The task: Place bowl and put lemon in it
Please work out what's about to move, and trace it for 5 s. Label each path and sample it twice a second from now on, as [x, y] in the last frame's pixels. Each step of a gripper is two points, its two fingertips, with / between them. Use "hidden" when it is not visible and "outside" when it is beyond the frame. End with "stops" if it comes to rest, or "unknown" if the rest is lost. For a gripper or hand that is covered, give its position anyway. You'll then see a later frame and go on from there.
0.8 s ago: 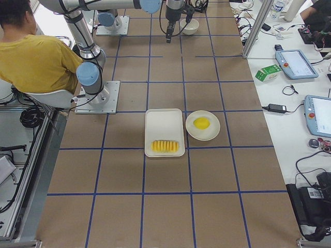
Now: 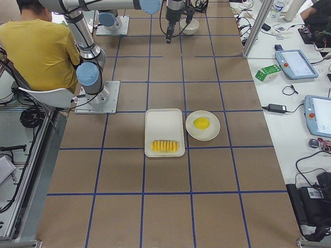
white bowl: [189, 26] hidden hidden hidden [189, 27] [191, 29] [187, 39] [183, 49] stops
yellow lemon: [202, 123] [202, 123] [202, 123] [202, 123] [202, 123] [202, 123] [201, 118] [200, 110] [194, 78] [189, 50] [187, 48]
right gripper: [169, 43]/[170, 39] [178, 61]/[180, 56] [188, 83]/[188, 77] [197, 106]/[196, 99] [205, 127]/[203, 119] [204, 129]/[203, 121] [203, 122]/[202, 116] [202, 114]/[202, 109] [194, 82]/[195, 77] [188, 54]/[189, 49] [187, 51]/[187, 46]
left gripper: [188, 24]/[189, 21] outside outside outside [189, 23]/[189, 21] [189, 25]/[189, 23] [184, 36]/[185, 34] [180, 45]/[181, 43] outside outside outside

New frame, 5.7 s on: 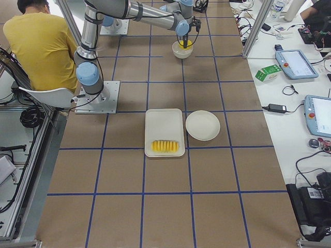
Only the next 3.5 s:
yellow lemon: [185, 44] [184, 46] [183, 49] stops
right gripper: [185, 48]/[185, 43] [185, 50]/[185, 45] [184, 52]/[184, 47] [184, 53]/[184, 48] [184, 53]/[184, 47] [184, 50]/[184, 45] [180, 49]/[181, 45] [177, 49]/[178, 44]

